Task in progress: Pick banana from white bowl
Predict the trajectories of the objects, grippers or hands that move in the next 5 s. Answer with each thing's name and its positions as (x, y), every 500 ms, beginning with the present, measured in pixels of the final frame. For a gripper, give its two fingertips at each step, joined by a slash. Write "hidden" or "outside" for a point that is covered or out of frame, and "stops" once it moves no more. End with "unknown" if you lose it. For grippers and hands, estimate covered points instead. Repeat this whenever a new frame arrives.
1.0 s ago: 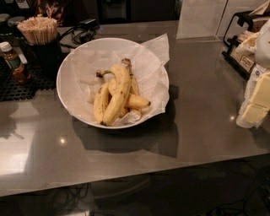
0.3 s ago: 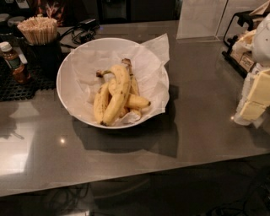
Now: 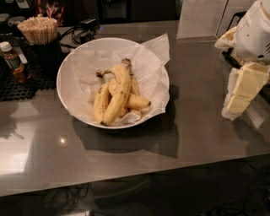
robot gripper: (216, 46)/(228, 116) (191, 45)/(209, 107) (168, 42)/(192, 100) (148, 40)/(178, 94) (134, 42)/(166, 92) (124, 45)/(156, 93) (116, 47)/(148, 94) (110, 50)/(142, 97) (99, 55)/(133, 98) (99, 56)/(132, 100) (103, 62)/(133, 105)

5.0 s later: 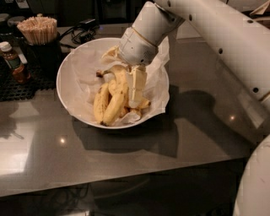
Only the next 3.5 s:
curved yellow banana: (119, 93) (115, 90) (112, 86) (110, 84) (112, 84) (120, 73) (129, 67) (136, 65)
paper-lined white bowl: (113, 83) (112, 81) (112, 79) stops
robot gripper: (103, 62)/(133, 105) (104, 69)/(126, 101) (105, 76)/(119, 97) (106, 80)/(115, 94) (108, 79)/(119, 94) (117, 67)/(124, 86) (125, 60)/(130, 83) (130, 57)/(135, 82)

